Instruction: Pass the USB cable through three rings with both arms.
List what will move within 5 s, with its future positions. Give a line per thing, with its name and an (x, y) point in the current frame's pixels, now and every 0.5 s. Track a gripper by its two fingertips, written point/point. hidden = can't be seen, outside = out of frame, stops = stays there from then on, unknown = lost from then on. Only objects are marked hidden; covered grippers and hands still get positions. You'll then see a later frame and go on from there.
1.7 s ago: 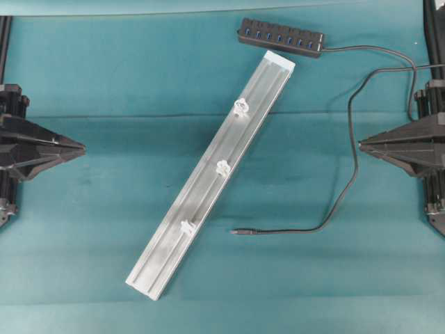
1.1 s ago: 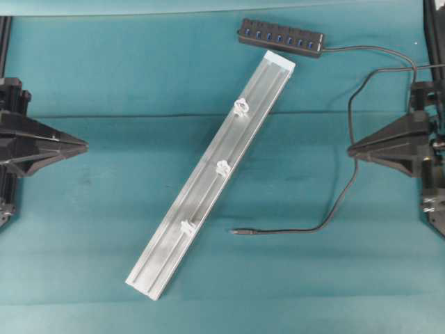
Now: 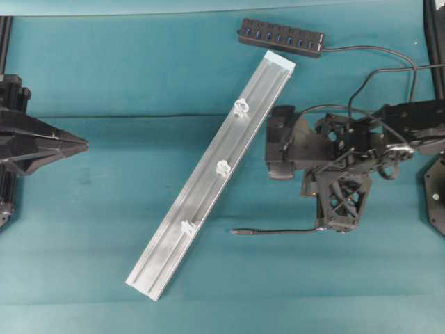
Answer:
black USB cable: (353, 145) (353, 145) (353, 145) (353, 145) (353, 145) (353, 145) (353, 145) (354, 146) (355, 147) (357, 133) (361, 95)
robot's right gripper: (304, 194)/(304, 191) (297, 217)/(298, 175) (282, 227)/(282, 183) (283, 250)/(282, 207) (281, 251)/(280, 210) (279, 248)/(279, 212) (279, 243)/(279, 217) (285, 247)/(284, 240) (284, 245)/(284, 238) (292, 234)/(291, 226) (310, 174)/(307, 166)

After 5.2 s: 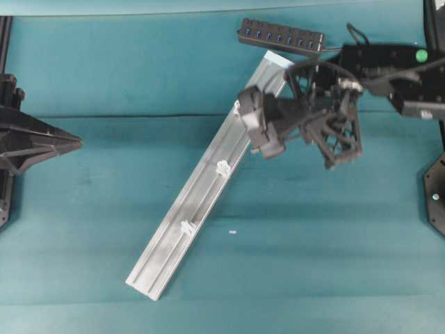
black USB cable: (362, 77) (372, 53) (375, 55) (373, 57) (367, 55) (364, 54) (361, 53) (359, 53) (357, 53) (355, 53) (352, 53)
robot's right gripper: (308, 142)/(305, 135) (307, 66)/(303, 59) (331, 7)/(327, 0) (327, 16)/(323, 10) (311, 44)/(306, 38) (300, 51)/(296, 45) (298, 53)/(293, 47) (295, 65)/(290, 59) (290, 71)/(286, 65) (287, 78)/(282, 72) (282, 80)/(277, 75)

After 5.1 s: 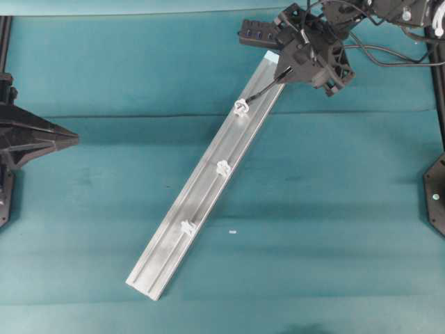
robot's left gripper: (73, 136)/(73, 137) (72, 134)/(72, 134) (96, 136)/(96, 136) (151, 118)/(151, 118) (189, 120)/(189, 123) (205, 107)/(219, 139) (226, 110)/(243, 138) (224, 108)/(241, 134) (231, 117)/(236, 125) (230, 121)/(232, 124) (230, 121)/(232, 124)
robot's right gripper: (282, 81)/(277, 75) (275, 86)/(270, 80) (270, 89)/(266, 83) (268, 93)/(264, 88) (261, 98)/(256, 92) (260, 98)/(255, 92) (260, 98)/(255, 93) (260, 99)/(256, 93) (260, 99)/(255, 93) (258, 97)/(254, 91) (263, 108)/(244, 82)

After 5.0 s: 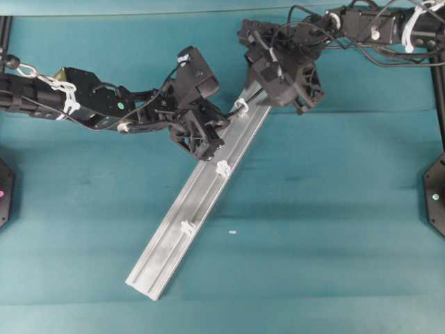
black USB cable: (343, 56) (339, 56) (336, 56) (332, 56) (330, 56) stops
robot's left gripper: (230, 121)/(232, 124) (229, 121)/(231, 124) (226, 132)/(228, 135) (231, 139)/(233, 141) (232, 138)/(234, 141) (232, 138)/(234, 141) (227, 140)/(229, 143) (225, 138)/(232, 144) (196, 138)/(216, 160) (166, 137)/(182, 161) (147, 138)/(159, 162)
robot's right gripper: (263, 109)/(243, 82) (263, 114)/(241, 75) (264, 129)/(241, 92) (258, 134)/(231, 103) (255, 139)/(229, 114) (245, 130)/(233, 118) (241, 124)/(236, 119) (240, 123)/(234, 118) (240, 124)/(235, 119) (250, 131)/(244, 126) (249, 132)/(244, 128)

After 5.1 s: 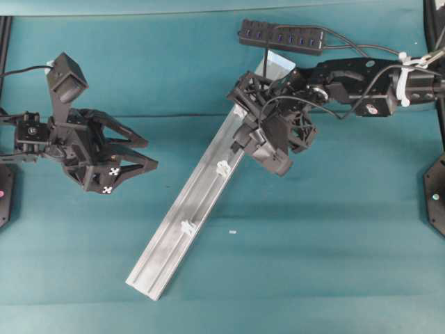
black USB cable: (327, 57) (323, 60) (318, 64) (316, 67) (316, 67) (316, 68) (316, 68) (315, 68) (315, 68) (315, 69) (311, 74)
robot's left gripper: (146, 138)/(159, 163) (145, 138)/(157, 163) (143, 140)/(155, 164) (152, 147)/(165, 172) (198, 152)/(214, 177) (213, 154)/(228, 174) (212, 159)/(228, 179) (220, 168)/(224, 174) (219, 169)/(221, 172) (216, 171)/(218, 174) (209, 186)/(211, 188)
robot's right gripper: (249, 133)/(243, 129) (245, 143)/(239, 138) (239, 155)/(233, 150) (234, 158)/(229, 153) (234, 159)/(229, 155) (234, 160)/(229, 155) (234, 159)/(229, 154) (234, 159)/(229, 154) (237, 161)/(228, 153) (241, 166)/(213, 136) (245, 170)/(216, 139)

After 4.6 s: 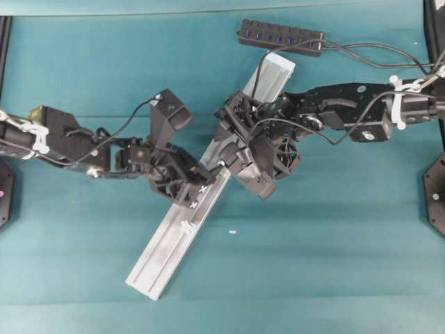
black USB cable: (315, 69) (310, 75) (306, 80) (306, 80) (306, 80) (306, 81) (305, 82) (304, 83) (302, 85) (302, 86) (300, 90)
robot's left gripper: (214, 174)/(216, 177) (208, 186)/(210, 189) (199, 197)/(201, 199) (199, 197)/(201, 199) (200, 197)/(203, 199) (199, 198)/(201, 201) (192, 190)/(210, 210) (171, 183)/(182, 205) (123, 213)/(129, 242) (108, 237)/(110, 272) (107, 237)/(109, 272)
robot's right gripper: (241, 165)/(213, 135) (246, 173)/(217, 142) (231, 190)/(206, 161) (228, 192)/(205, 167) (222, 189)/(208, 174) (213, 184)/(209, 180) (215, 185)/(210, 181) (217, 185)/(213, 181) (216, 189)/(212, 186) (214, 191)/(210, 188) (211, 198)/(206, 195)

